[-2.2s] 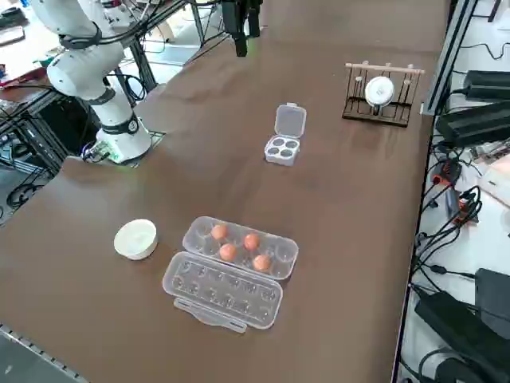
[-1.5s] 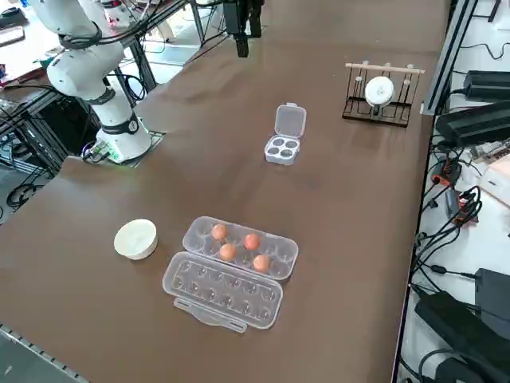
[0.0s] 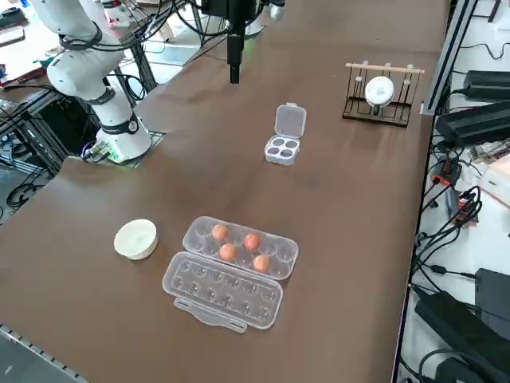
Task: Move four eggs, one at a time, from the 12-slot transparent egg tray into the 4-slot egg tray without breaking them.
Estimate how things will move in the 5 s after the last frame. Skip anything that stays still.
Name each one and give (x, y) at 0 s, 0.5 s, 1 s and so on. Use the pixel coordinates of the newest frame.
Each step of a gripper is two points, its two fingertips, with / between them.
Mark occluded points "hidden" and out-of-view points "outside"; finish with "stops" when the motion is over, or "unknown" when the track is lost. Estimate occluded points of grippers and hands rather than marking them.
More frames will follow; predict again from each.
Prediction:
gripper: (234, 81)/(238, 61) (234, 107)/(229, 86) (239, 138)/(223, 119) (239, 170)/(216, 155) (244, 198)/(218, 186) (239, 217)/(214, 203) (238, 227)/(211, 215) (233, 236)/(206, 225) (232, 238)/(207, 227) stops

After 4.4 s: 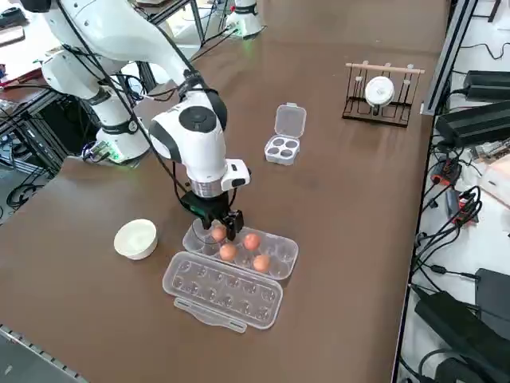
brown egg: (218, 233) (218, 233) (218, 232) (223, 214) (229, 189) (236, 164) (249, 151) (263, 142) (278, 132) stops
gripper: (232, 238)/(207, 227) (231, 239)/(208, 229) (228, 238)/(212, 230) (227, 237)/(210, 230) (222, 219)/(205, 210) (236, 175)/(224, 162) (261, 145)/(253, 133) (276, 133)/(273, 123) (280, 139)/(278, 129) stops

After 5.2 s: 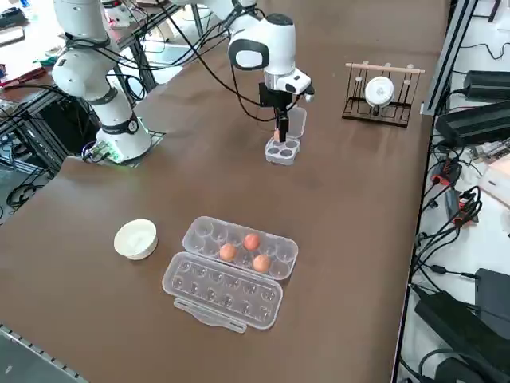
reddish-brown egg: (252, 241) (252, 241) (252, 241) (252, 241) (252, 241) (252, 241) (252, 241) (252, 241) (252, 241) (251, 242) (251, 223)
gripper: (282, 141)/(280, 130) (284, 142)/(279, 126) (283, 138)/(277, 120) (275, 171)/(259, 151) (275, 210)/(250, 194) (273, 227)/(245, 214) (272, 240)/(242, 228) (269, 248)/(240, 236) (264, 249)/(241, 239) (261, 247)/(243, 239) (257, 241)/(239, 232)

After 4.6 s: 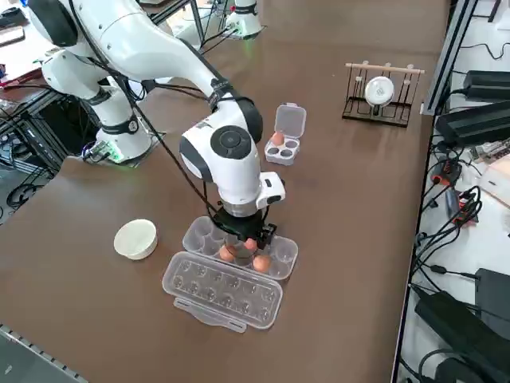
reddish-brown egg: (251, 242) (250, 217) (250, 191) (253, 166) (269, 138) (279, 126) (284, 128) (288, 130) (290, 133) stops
gripper: (260, 246)/(243, 238) (256, 234)/(239, 225) (256, 199)/(239, 188) (261, 174)/(250, 159) (272, 144)/(267, 130) (284, 127)/(282, 114) (292, 126)/(293, 115) (293, 133)/(294, 122) (290, 139)/(291, 128) stops

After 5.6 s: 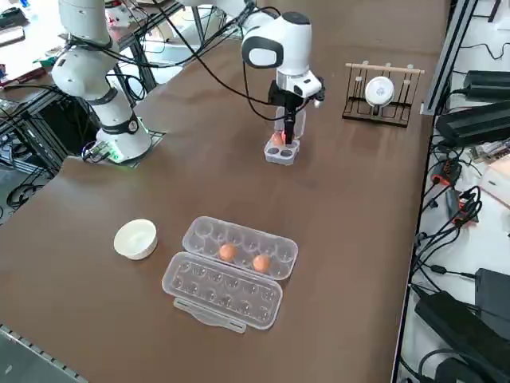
gripper: (288, 142)/(289, 132) (287, 144)/(288, 131) (288, 145)/(289, 128) (286, 158)/(285, 139) (270, 171)/(257, 151) (246, 210)/(221, 193) (249, 236)/(222, 224) (247, 249)/(221, 238) (241, 256)/(215, 244) (238, 258)/(213, 247) (236, 260)/(217, 251)

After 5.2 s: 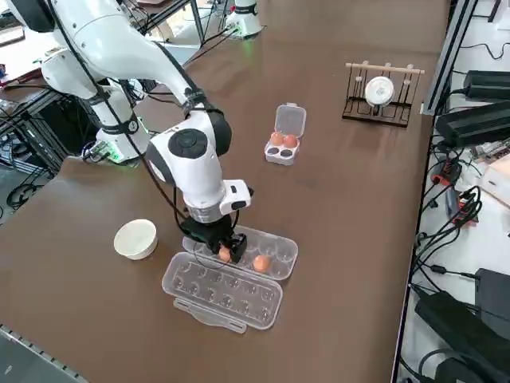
brown egg: (226, 253) (228, 234) (231, 216) (238, 184) (252, 153) (269, 136) (274, 138) (275, 140) (273, 144) stops
gripper: (235, 260)/(218, 252) (234, 255)/(216, 247) (240, 242)/(221, 233) (244, 188)/(227, 177) (258, 158)/(245, 145) (273, 144)/(265, 132) (279, 137)/(272, 127) (276, 148)/(270, 138) (275, 150)/(269, 140) (275, 152)/(269, 142) (278, 154)/(268, 138)

